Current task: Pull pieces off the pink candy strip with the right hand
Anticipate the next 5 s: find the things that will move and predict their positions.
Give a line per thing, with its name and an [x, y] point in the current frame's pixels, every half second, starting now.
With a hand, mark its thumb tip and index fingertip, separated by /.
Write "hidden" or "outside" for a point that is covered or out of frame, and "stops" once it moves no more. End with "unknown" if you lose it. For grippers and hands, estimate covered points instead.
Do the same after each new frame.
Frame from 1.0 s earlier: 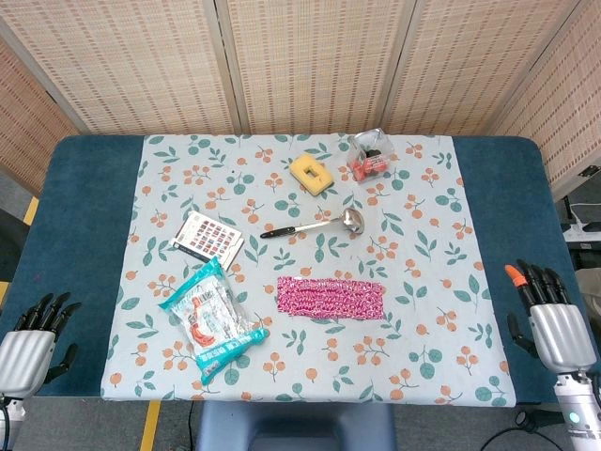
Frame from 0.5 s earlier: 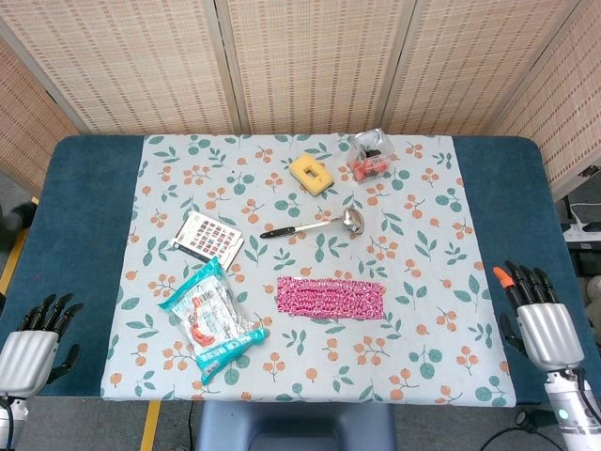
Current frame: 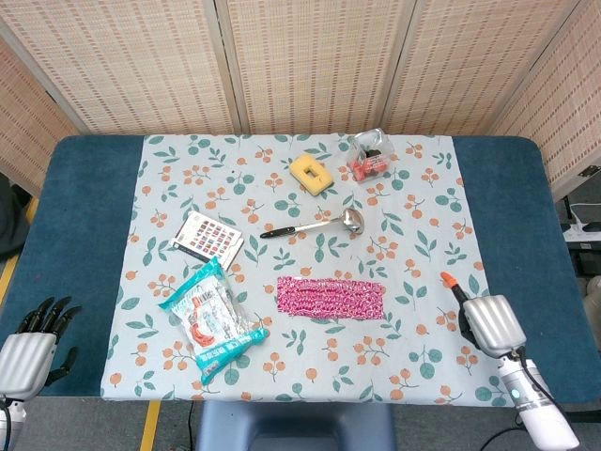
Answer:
pink patterned card: [371, 301] [371, 301] [371, 301] [378, 299] [407, 288] [417, 289] stops
pink patterned card: [367, 301] [367, 301] [367, 301] [367, 301] [367, 301] [367, 301] [367, 301] [366, 302] [385, 313] [407, 327] [416, 333]
right robot hand: [462, 315]/[443, 274] [418, 325]/[394, 298] [401, 320]/[381, 295] [405, 319]/[386, 293] [432, 316]/[417, 290] [437, 315]/[420, 287] [398, 318]/[378, 291] [393, 323]/[373, 300] [411, 334]/[389, 310] [434, 347]/[413, 323] [448, 352]/[428, 330]

